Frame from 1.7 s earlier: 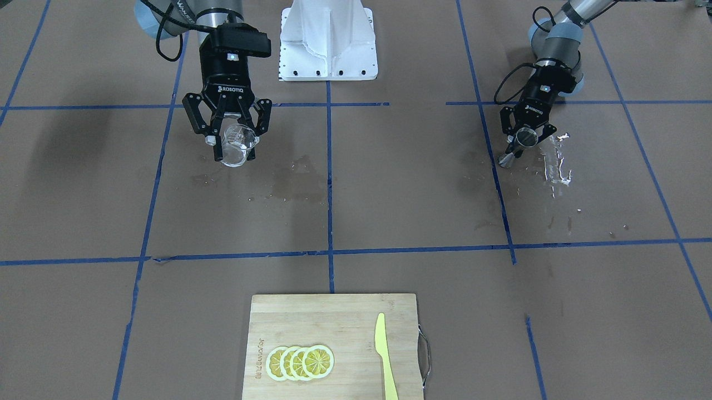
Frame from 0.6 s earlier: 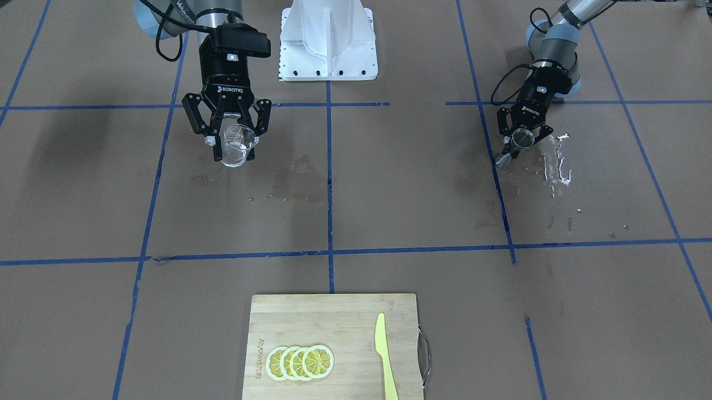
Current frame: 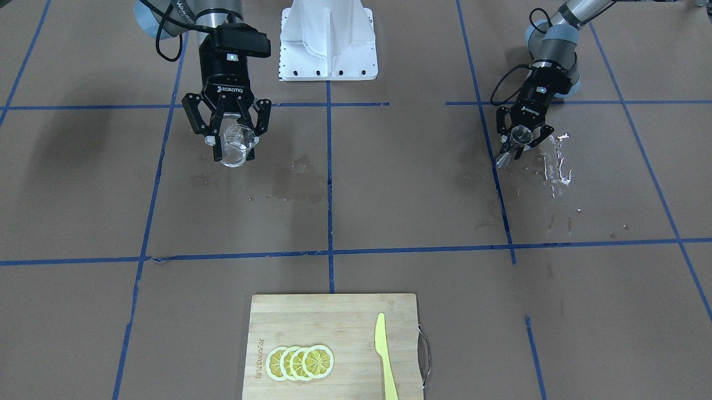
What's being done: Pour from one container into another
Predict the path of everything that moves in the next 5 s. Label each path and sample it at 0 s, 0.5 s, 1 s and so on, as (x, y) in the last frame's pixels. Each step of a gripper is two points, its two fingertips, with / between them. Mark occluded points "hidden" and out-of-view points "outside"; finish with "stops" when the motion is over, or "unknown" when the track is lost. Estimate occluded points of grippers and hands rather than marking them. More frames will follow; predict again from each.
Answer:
robot's left gripper: (514, 159)/(503, 154) (523, 160)/(497, 149) (530, 155)/(496, 140) (540, 145)/(504, 127) (551, 139)/(513, 119) (593, 161)/(551, 139) (660, 206)/(609, 185) (705, 223)/(650, 205) outside/(708, 211) outside outside

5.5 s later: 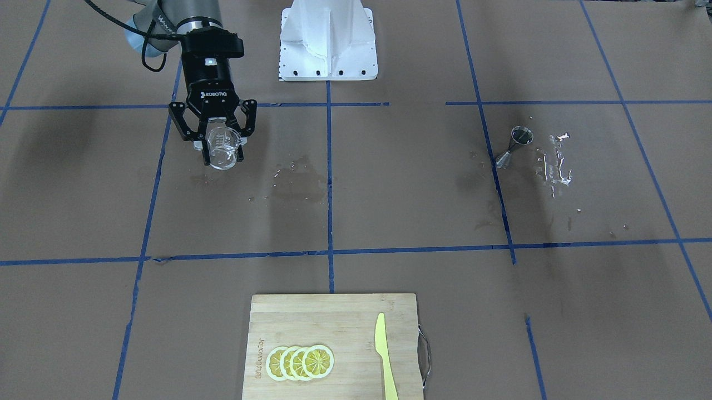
clear glass cup: (222, 147) (174, 155) (151, 160) (147, 162) (146, 162) (146, 159) (145, 160) stops
robot's right gripper: (238, 160)/(210, 163) (179, 166)/(151, 170) (169, 177)/(143, 180) (162, 175)/(139, 178) (162, 174)/(140, 176) (162, 172)/(140, 174) (161, 174)/(139, 175) (161, 174)/(140, 176) (169, 169)/(131, 172) (168, 166)/(128, 171) (163, 159)/(122, 165)

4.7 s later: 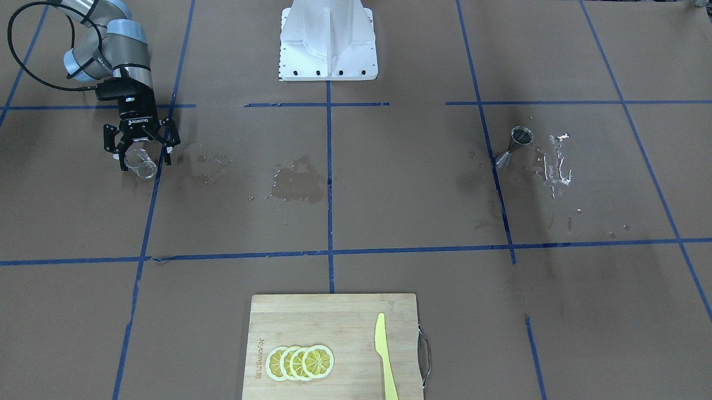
robot's right gripper: (167, 165)/(127, 170) (159, 154)/(117, 162) (138, 163)/(94, 172) (60, 199)/(9, 208) outside outside outside outside outside outside outside

